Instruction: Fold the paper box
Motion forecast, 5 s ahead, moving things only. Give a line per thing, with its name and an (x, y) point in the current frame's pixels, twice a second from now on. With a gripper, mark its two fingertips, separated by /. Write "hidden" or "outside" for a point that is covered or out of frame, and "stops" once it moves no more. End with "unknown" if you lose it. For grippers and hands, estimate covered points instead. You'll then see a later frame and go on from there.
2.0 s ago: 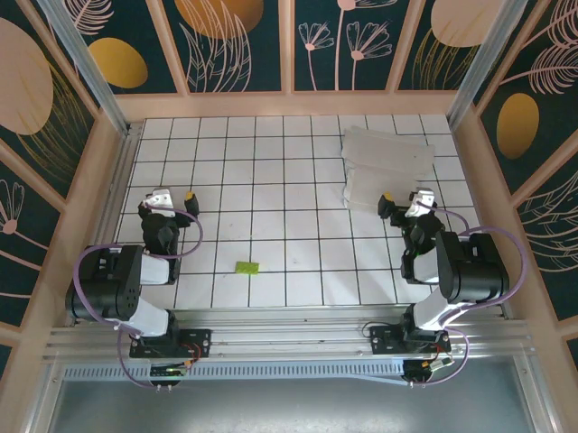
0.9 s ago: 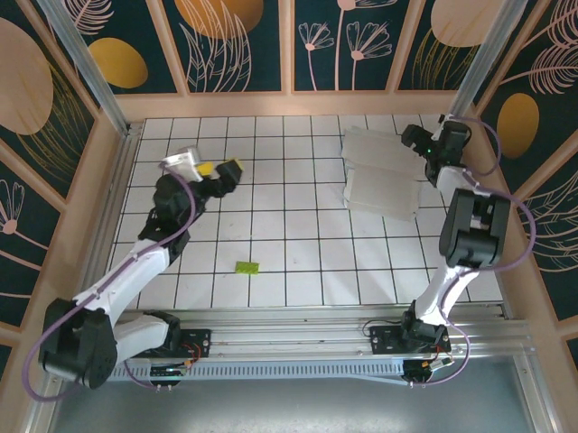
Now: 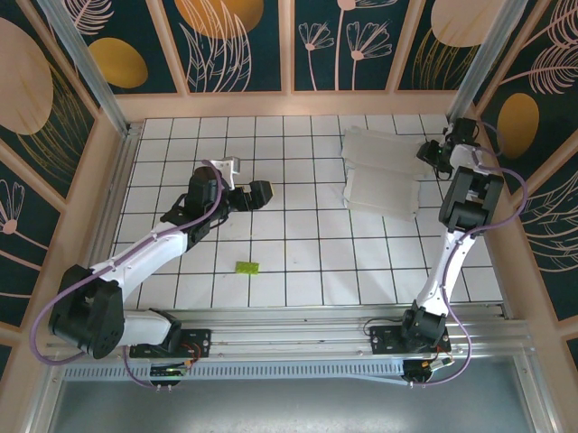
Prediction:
white and blue paper box: (386, 172) (355, 175) (300, 190) (285, 194) (283, 195) (285, 197) (289, 194) (288, 192) (288, 195) stops
robot's left gripper: (244, 188)/(269, 186) (243, 175)/(270, 170) (220, 171)/(245, 161) (234, 186)/(246, 180) (240, 180)/(245, 177) (244, 172)/(244, 172) (247, 162)/(247, 162) (248, 158)/(248, 158) (240, 153)/(250, 160) (239, 158)/(244, 149) (268, 165)/(268, 158)
robot's right gripper: (420, 155)/(431, 162) (395, 162)/(396, 163) (335, 157)/(335, 157) (325, 158)/(325, 158) (324, 160)/(324, 160) (325, 150)/(339, 149) (307, 146)/(317, 127) (297, 156)/(299, 147) (296, 160)/(296, 159) (290, 174)/(290, 173) (290, 172)/(290, 172)

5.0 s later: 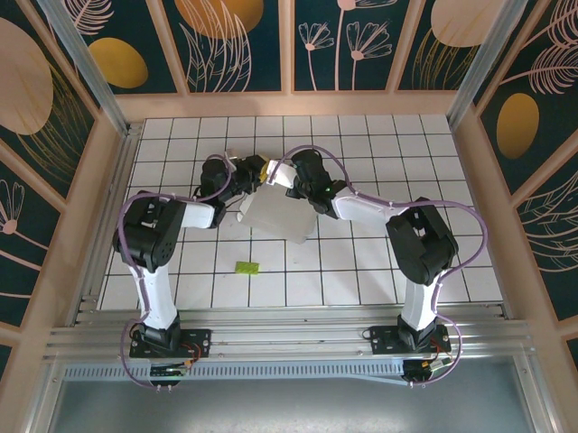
robot's left gripper: (268, 165)/(268, 160) (269, 158)/(269, 158) (270, 153)/(270, 153) (270, 155)/(270, 155) (269, 154)/(269, 154) (254, 158)/(259, 148) (246, 125)/(258, 123) (257, 151)/(268, 150) (262, 151)/(270, 150) (244, 160)/(254, 159) (248, 184)/(258, 183)
robot's right gripper: (290, 173)/(290, 172) (282, 177)/(290, 165) (293, 128)/(304, 126) (283, 157)/(291, 158) stops

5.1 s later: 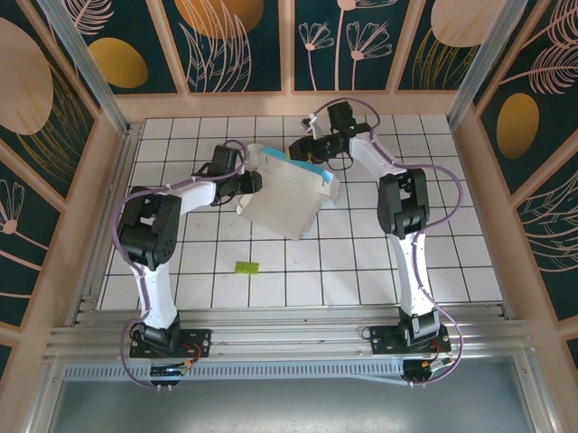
robot's left gripper: (248, 183)/(258, 182) (255, 169)/(264, 169) (257, 167)/(267, 167) (256, 173)/(268, 174) (251, 173)/(264, 174) (257, 175)/(262, 175) (261, 175)/(268, 175) (265, 175)/(270, 176) (258, 176)/(265, 176) (243, 141)/(254, 144) (245, 157)/(255, 161)

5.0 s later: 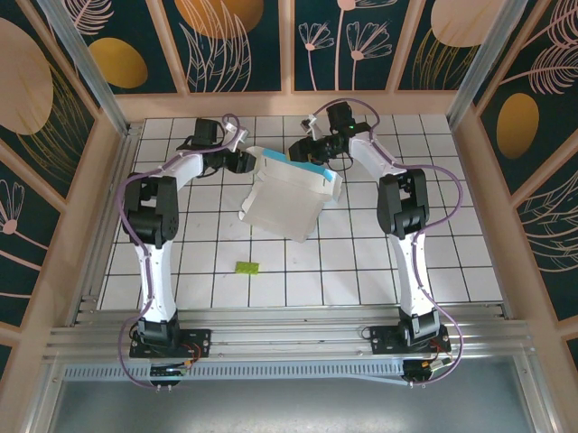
white and blue paper box: (289, 193) (285, 194) (283, 194) (283, 193) (284, 192) (284, 192) (281, 199) (281, 204) (281, 202) (281, 200) (282, 198)
robot's left gripper: (245, 158)/(255, 162) (253, 161)/(254, 161) (254, 161)/(255, 162) (252, 160)/(254, 160) (256, 159)/(259, 160) (257, 157)/(261, 157) (263, 156)/(267, 157) (266, 157)/(271, 158) (257, 159)/(266, 161) (254, 165)/(264, 166) (243, 155)/(255, 157)
robot's right gripper: (287, 159)/(296, 161) (286, 159)/(296, 161) (284, 162)/(294, 162) (285, 161)/(295, 161) (287, 157)/(298, 156) (288, 157)/(299, 155) (295, 156)/(306, 155) (298, 168)/(311, 168) (306, 170)/(326, 163) (312, 175)/(316, 174) (311, 168)/(313, 166)

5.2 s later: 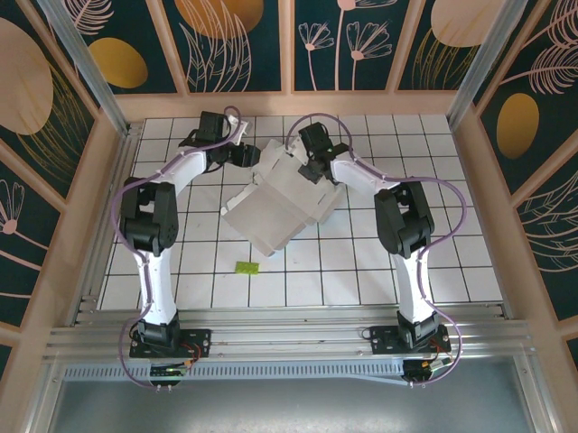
white and blue paper box: (282, 197) (282, 200) (283, 201) (283, 203) (285, 208) (285, 214) stops
robot's left gripper: (246, 152)/(258, 155) (253, 155)/(263, 158) (259, 168)/(264, 170) (260, 171)/(265, 172) (257, 182)/(263, 182) (252, 192)/(262, 192) (217, 166)/(235, 173) (231, 170)/(243, 187) (243, 173)/(252, 188) (250, 174)/(257, 186) (258, 176)/(262, 183)
robot's right gripper: (312, 166)/(313, 164) (306, 164)/(307, 163) (307, 164)/(307, 163) (305, 165)/(305, 164) (300, 173)/(300, 172) (295, 184)/(295, 182) (293, 186)/(294, 185) stops

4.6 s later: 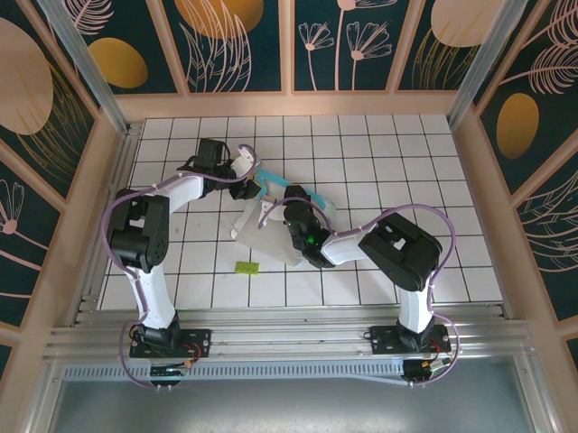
robot's left gripper: (253, 175)/(261, 187) (258, 177)/(262, 181) (259, 180)/(262, 183) (258, 180)/(263, 185) (260, 179)/(263, 181) (259, 180)/(264, 184) (249, 170)/(258, 176) (207, 154)/(222, 154) (210, 167)/(224, 163) (226, 144)/(237, 141) (248, 164)/(258, 159)
robot's right gripper: (291, 187)/(292, 186) (291, 187)/(291, 186) (289, 188)/(289, 187) (288, 188)/(288, 186) (287, 188)/(288, 186) (287, 188)/(288, 186) (287, 187)/(288, 185) (285, 173)/(285, 171) (285, 187)/(282, 176) (278, 170)/(296, 149) (313, 167)/(330, 177)

